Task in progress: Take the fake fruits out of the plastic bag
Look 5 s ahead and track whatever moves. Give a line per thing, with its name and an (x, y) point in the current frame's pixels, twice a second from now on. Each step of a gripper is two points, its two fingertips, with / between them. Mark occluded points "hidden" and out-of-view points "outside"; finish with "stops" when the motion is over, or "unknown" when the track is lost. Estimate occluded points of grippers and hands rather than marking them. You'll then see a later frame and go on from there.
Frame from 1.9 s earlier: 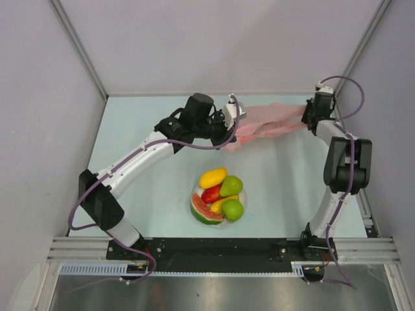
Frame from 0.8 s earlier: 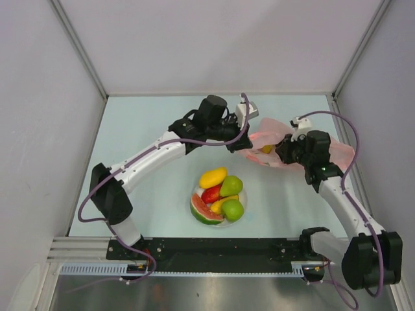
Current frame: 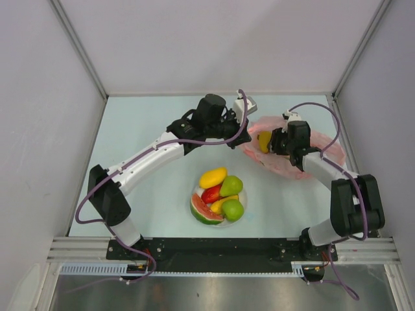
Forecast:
pink plastic bag: (293, 147) (285, 145) (282, 145) (285, 144) (282, 142) (281, 142) (281, 142) (283, 144) stops
yellow starfruit: (265, 141) (265, 143) (265, 143) (266, 137) (259, 162) (236, 189) (210, 203) (206, 201) stops
watermelon slice: (206, 211) (206, 211) (206, 211) (206, 211) (206, 211) (206, 211) (206, 211) (205, 212) (201, 214) (200, 220) (200, 224)
robot's right gripper: (268, 145)/(277, 146) (259, 133)/(274, 134) (260, 135)/(270, 136) (262, 128)/(268, 128) (264, 143)/(270, 139) (229, 188)/(232, 181) (198, 199)/(200, 192) (197, 195)/(200, 190) (196, 196)/(203, 186) (198, 196)/(206, 180) (203, 205)/(205, 194)

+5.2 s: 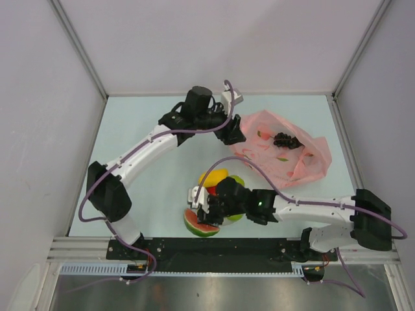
robot's left gripper: (237, 128)/(245, 139) (200, 124)/(211, 137) (191, 127)/(202, 140) (184, 124)/(196, 137) (183, 123)/(195, 135) stops
robot's right gripper: (197, 222)/(197, 214) (189, 230)/(190, 222) (193, 230)/(196, 220) (192, 234)/(192, 234) (192, 218)/(192, 218) (199, 213)/(199, 213) (203, 217)/(203, 216) (203, 219)/(203, 218) (203, 222)/(204, 216) (204, 225)/(205, 215) (203, 228)/(203, 228)

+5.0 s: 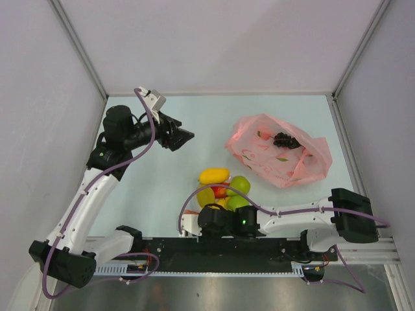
watermelon slice: (203, 220) (205, 221) (205, 222) (204, 227) (204, 229) hidden hidden hidden (207, 214) stops
robot's left gripper: (182, 123)/(193, 133) (182, 124)/(194, 134) (181, 123)/(193, 134) (179, 125)/(191, 135) (178, 128)/(190, 139) (177, 129)/(189, 141) (180, 127)/(191, 137) (182, 127)/(193, 136) (184, 127)/(195, 136) (186, 126)/(196, 134) (177, 117)/(192, 129)
robot's right gripper: (203, 228)/(203, 228) (202, 235)/(202, 223) (196, 229)/(198, 216) (197, 228)/(200, 215) (198, 232)/(201, 218) (199, 227)/(199, 227) (198, 210)/(198, 210) (205, 209)/(205, 209) (206, 216)/(209, 208) (206, 219)/(211, 203) (214, 191)/(223, 169)

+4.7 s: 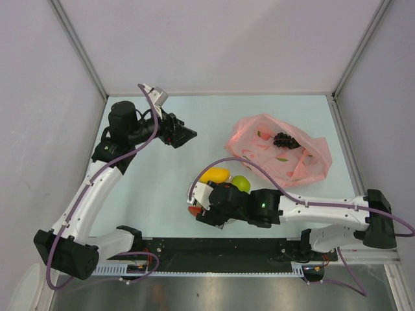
pink plastic bag: (279, 150) (279, 150) (279, 150) (280, 150) (280, 150) (279, 149) (279, 148) (276, 145) (276, 138) stops
robot's left gripper: (184, 123)/(196, 132) (173, 111)/(190, 127) (206, 128)/(216, 146) (229, 140)/(239, 153) (241, 135)/(241, 135) (243, 132)/(243, 132) (243, 132)/(243, 132) (243, 129)/(243, 129) (243, 114)/(243, 114) stops
robot's right gripper: (208, 216)/(213, 196) (245, 170)/(260, 149) (276, 156)/(290, 149) (269, 148)/(282, 141) (268, 138)/(275, 130) (269, 143)/(274, 135) (272, 139)/(273, 137) (270, 120)/(270, 120) (264, 142)/(270, 134) (265, 138)/(271, 130) (270, 134)/(271, 133)

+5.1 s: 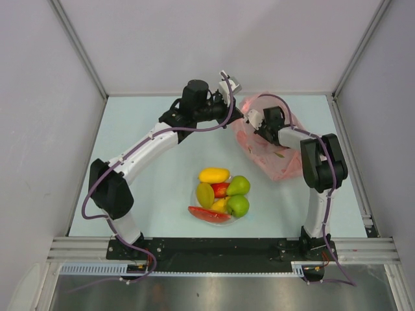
pink plastic bag: (273, 137) (258, 125) (254, 141) (238, 139) (197, 104) (185, 102) stops
dark grape bunch: hidden (250, 123) (225, 134) (225, 110) (219, 132) (215, 170) (211, 184) (210, 192) (216, 191) (220, 199) (224, 212)
robot's left gripper: (243, 115)/(243, 115) (235, 96)/(235, 96) (208, 92)/(208, 92) (192, 84)/(192, 84) (140, 67)/(151, 70) (129, 77)/(154, 84) (126, 89)/(151, 96) (122, 94)/(148, 101) (124, 98)/(149, 104) stops
robot's right gripper: (270, 134)/(270, 134) (263, 109)/(263, 109) (233, 116)/(233, 116) (218, 100)/(218, 100) (213, 117)/(213, 117) (211, 153)/(211, 153) (209, 166)/(209, 166) (209, 176)/(209, 176) (209, 178)/(209, 178) (212, 182)/(212, 182) (213, 184)/(216, 178)

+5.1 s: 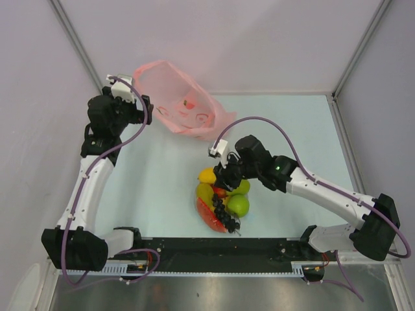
dark grape bunch: (224, 214) (217, 220) (217, 220) (217, 220) (217, 220) (217, 220) (217, 222) (211, 222) (211, 203) (220, 187) (223, 188)
watermelon slice: (210, 216) (192, 224) (188, 224) stops
green pear: (239, 186) (239, 186) (239, 186) (239, 186) (239, 186) (239, 186) (239, 186) hidden (239, 186) (240, 187) (245, 191)
robot's left gripper: (128, 100)/(152, 105) (131, 101)/(154, 106) (133, 126)/(155, 128) (138, 158)/(159, 163) (132, 153)/(155, 158) (134, 154)/(156, 159) (135, 154)/(157, 159) (138, 154)/(158, 158) (137, 145)/(158, 149) (138, 144)/(158, 147) (150, 158)/(167, 161)
robot's right gripper: (214, 185)/(217, 178) (216, 185)/(219, 177) (221, 199)/(223, 192) (223, 228)/(223, 225) (222, 228)/(224, 223) (219, 229)/(222, 223) (218, 226)/(218, 226) (202, 216)/(202, 216) (207, 175)/(207, 175) (219, 163)/(219, 163) (225, 168)/(226, 166)

